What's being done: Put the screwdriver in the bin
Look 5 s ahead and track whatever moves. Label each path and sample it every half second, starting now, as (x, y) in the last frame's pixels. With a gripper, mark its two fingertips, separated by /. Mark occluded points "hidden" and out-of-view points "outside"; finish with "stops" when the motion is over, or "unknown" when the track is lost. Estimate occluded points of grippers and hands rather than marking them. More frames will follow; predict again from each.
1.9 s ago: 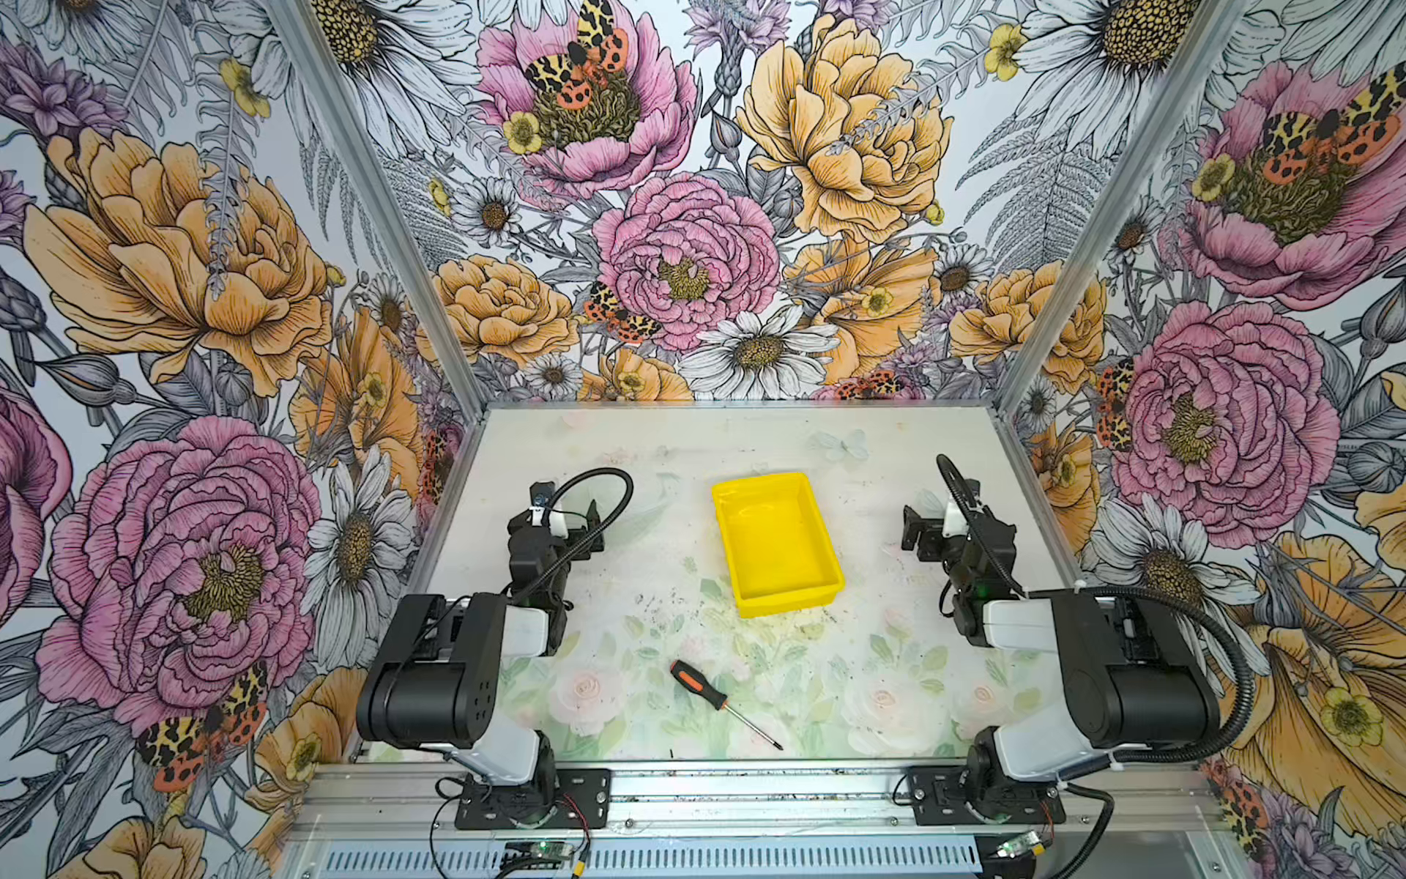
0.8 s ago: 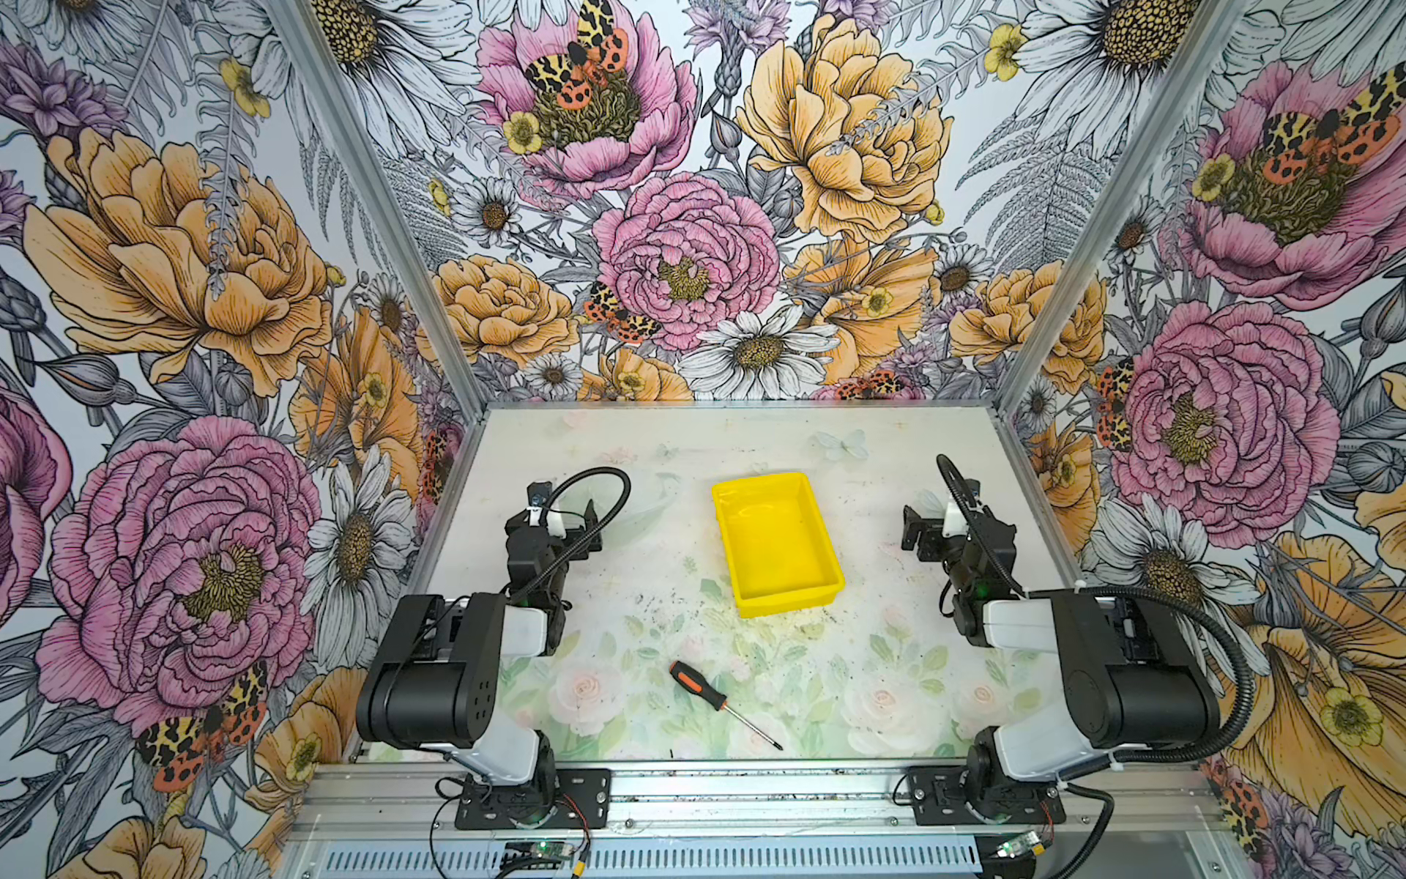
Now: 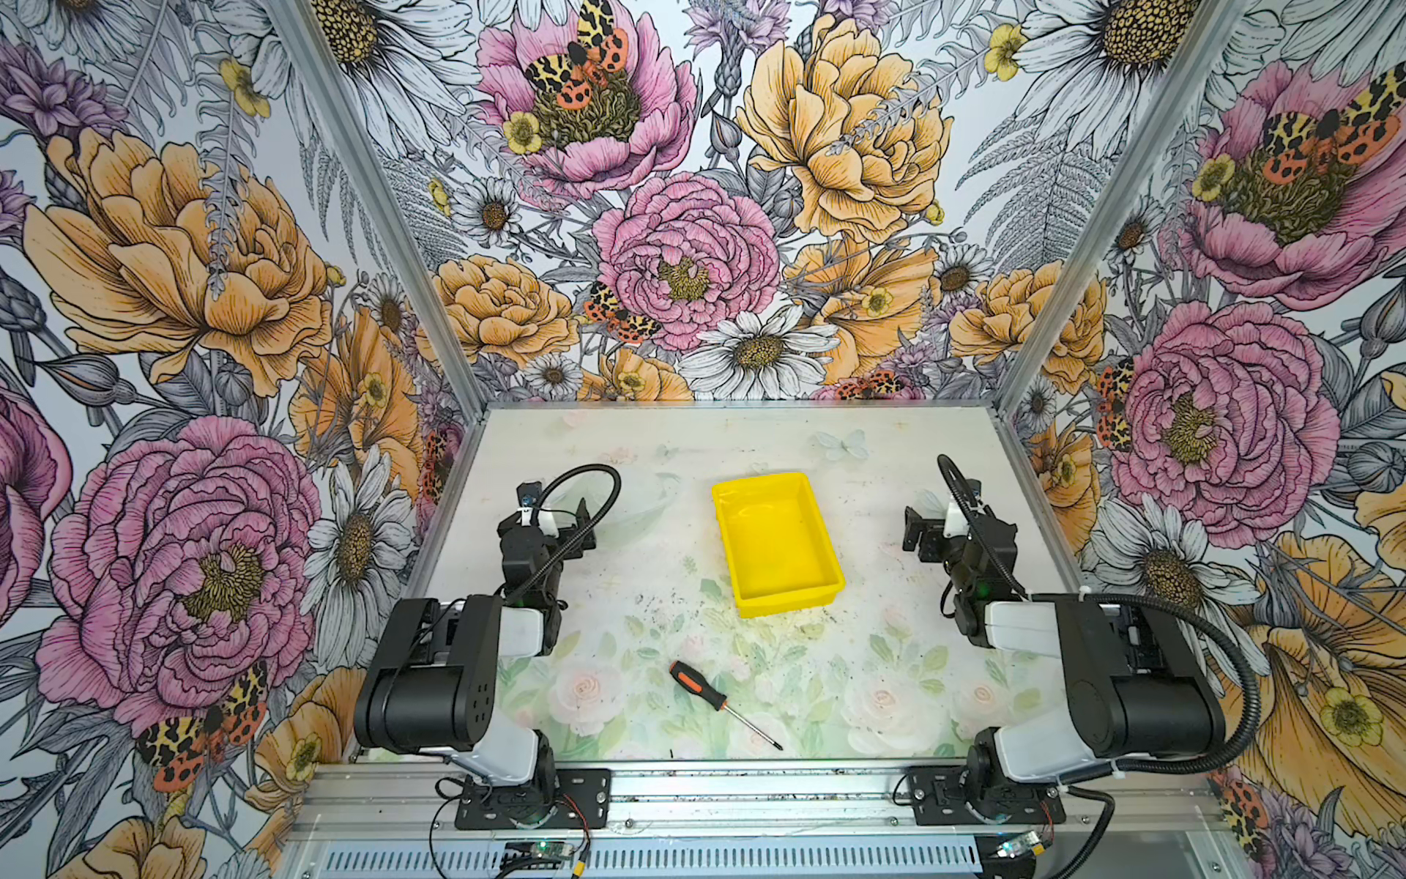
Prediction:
black and orange screwdriver: (721, 701) (721, 701) (721, 701) (721, 701) (721, 701) (721, 701) (721, 701) (721, 702) (717, 707) (711, 699) (696, 589)
left gripper: (532, 508)/(584, 503) (518, 499)/(570, 500) (561, 529)/(607, 536) (618, 585)/(656, 602) (650, 620)/(681, 646) (665, 636)/(691, 666) (698, 655)/(694, 687) (712, 667)/(691, 696) (708, 675)/(692, 690) (702, 666)/(687, 677) (690, 556)/(673, 565)
right gripper: (907, 510)/(956, 508) (906, 503)/(952, 501) (852, 520)/(894, 515) (810, 556)/(849, 546) (797, 591)/(837, 578) (797, 594)/(837, 581) (799, 594)/(838, 581) (803, 589)/(842, 577) (806, 585)/(845, 574) (808, 585)/(848, 574) (826, 563)/(866, 558)

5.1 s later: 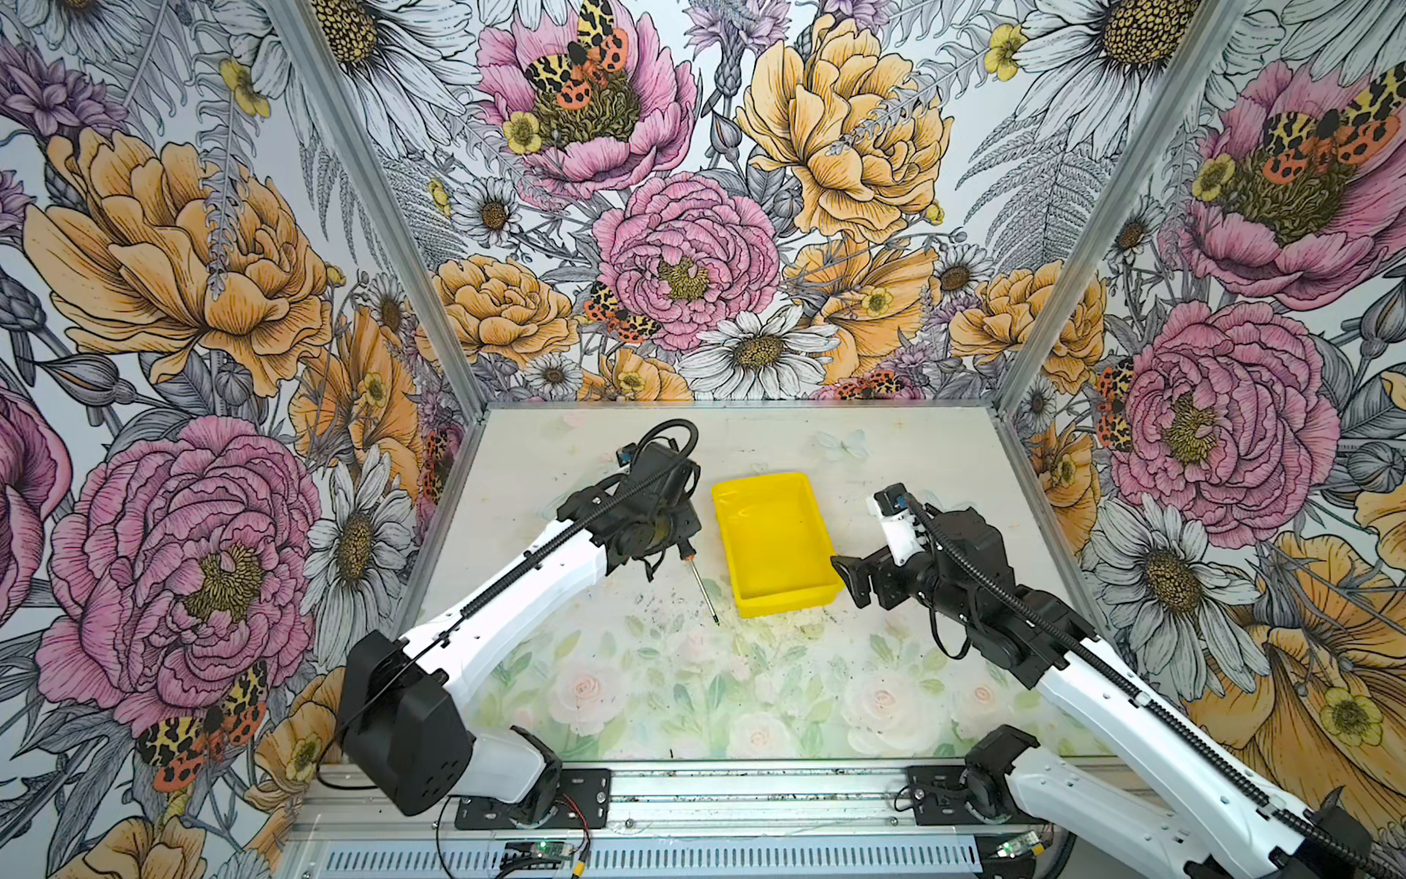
black and orange screwdriver: (692, 563) (744, 526) (759, 513) (764, 523) (768, 535) stops
left gripper: (688, 530)/(670, 538) (750, 495)/(730, 500) (766, 484)/(746, 489) (770, 495)/(751, 499) (773, 511)/(755, 515) (776, 516)/(753, 522) (781, 515)/(748, 523) (798, 503)/(757, 510) (757, 515)/(711, 516) (648, 539)/(602, 530) (586, 548)/(536, 542)
right gripper: (830, 558)/(870, 554) (842, 548)/(884, 544) (849, 545)/(889, 543) (852, 545)/(892, 543) (852, 545)/(892, 543) (852, 545)/(892, 543) (854, 545)/(893, 543) (857, 544)/(897, 543) (878, 545)/(917, 549) (916, 540)/(956, 553) (917, 538)/(962, 546)

